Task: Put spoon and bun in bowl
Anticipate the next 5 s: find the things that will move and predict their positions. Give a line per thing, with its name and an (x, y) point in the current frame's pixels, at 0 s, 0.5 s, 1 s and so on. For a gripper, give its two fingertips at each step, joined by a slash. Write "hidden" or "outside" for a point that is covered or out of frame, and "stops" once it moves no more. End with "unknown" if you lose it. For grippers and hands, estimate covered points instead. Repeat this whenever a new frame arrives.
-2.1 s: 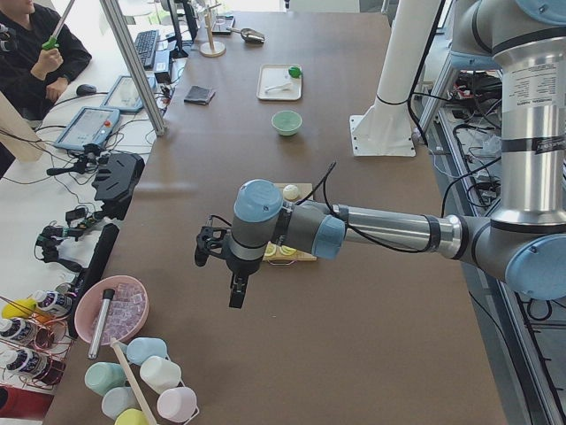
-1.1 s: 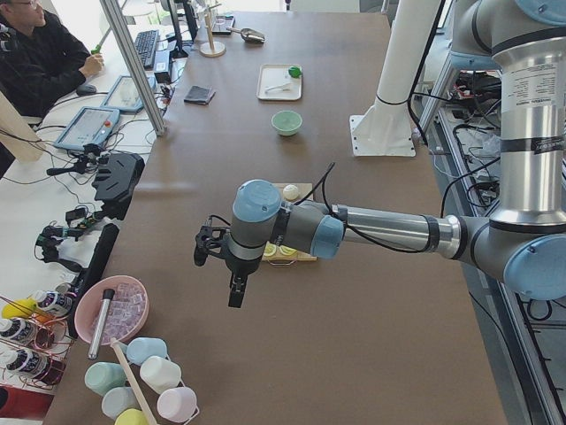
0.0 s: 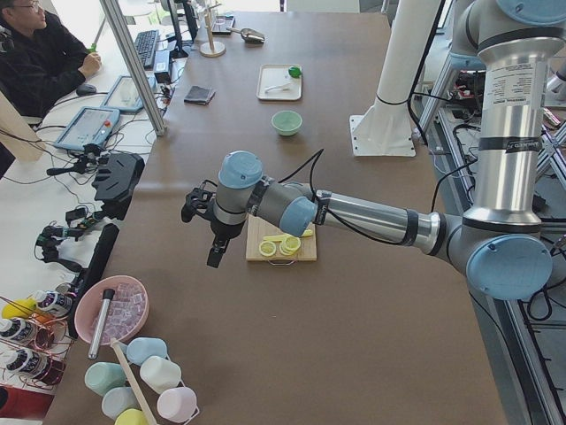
white spoon: (279, 87) (279, 87) (279, 87) (279, 87) (279, 87) (279, 87) (276, 84) (272, 75) (271, 73) (270, 75) (272, 79)
robot's left gripper: (214, 264)/(226, 238) (207, 226)/(218, 203) (208, 215)/(219, 192) (208, 212)/(219, 190) (217, 206)/(228, 186) (218, 205)/(230, 185) (217, 204)/(229, 183) (234, 188)/(244, 168) (268, 192)/(276, 175) (280, 200)/(289, 182) (287, 198)/(294, 182)
robot's right gripper: (283, 11)/(283, 5) (272, 28)/(268, 23) (265, 57)/(262, 50) (276, 83)/(271, 75) (280, 89)/(275, 81) (277, 91)/(275, 87) (273, 88)/(272, 87) (267, 77)/(267, 76) (265, 76)/(265, 74) (265, 78)/(265, 76) (267, 82)/(267, 81)

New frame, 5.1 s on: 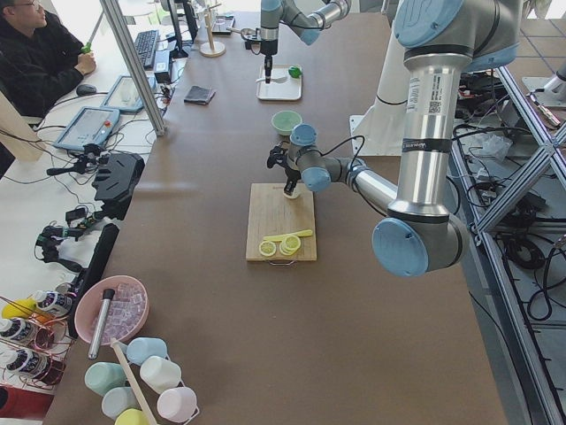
white spoon: (272, 80) (273, 83) hidden hidden hidden (279, 124) stops
white bun: (291, 192) (292, 171) (282, 148) (274, 129) (273, 126) (273, 122) (282, 111) (281, 114) (279, 114) (277, 114) (285, 120)
robot's left gripper: (288, 196)/(294, 184) (291, 176)/(293, 171) (279, 142)/(281, 138) (272, 129)/(273, 127) (272, 128)/(272, 126) (272, 124)/(272, 122) (283, 111)/(284, 109) (282, 117)/(282, 115) (279, 114)/(279, 112) (274, 114)/(279, 98) (276, 112)/(279, 96)
robot's right gripper: (267, 82)/(267, 81) (268, 85)/(268, 83) (271, 98)/(271, 97) (280, 117)/(280, 116) (276, 124)/(276, 122) (271, 115)/(272, 109) (269, 87)/(270, 80) (266, 71)/(265, 63) (264, 62)/(262, 54) (260, 55)/(259, 48) (258, 50)/(258, 42)

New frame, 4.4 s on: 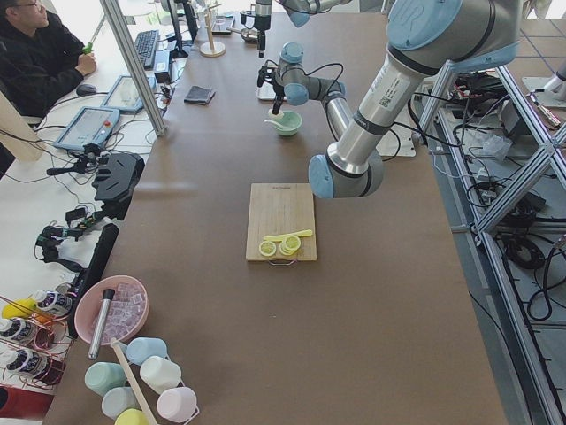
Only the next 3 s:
white bun: (276, 113) (284, 119) (291, 125) hidden hidden hidden (291, 125)
robot's left gripper: (275, 114)/(279, 100) (275, 113)/(279, 96) (271, 110)/(275, 93) (236, 147)/(248, 132) (200, 219)/(217, 200) (219, 269)/(232, 243) (242, 287)/(250, 257)
robot's right gripper: (261, 56)/(260, 49) (258, 51)/(258, 43) (262, 41)/(260, 32) (268, 28)/(264, 19) (271, 22)/(269, 14) (273, 14)/(272, 6) (276, 14)/(277, 6)

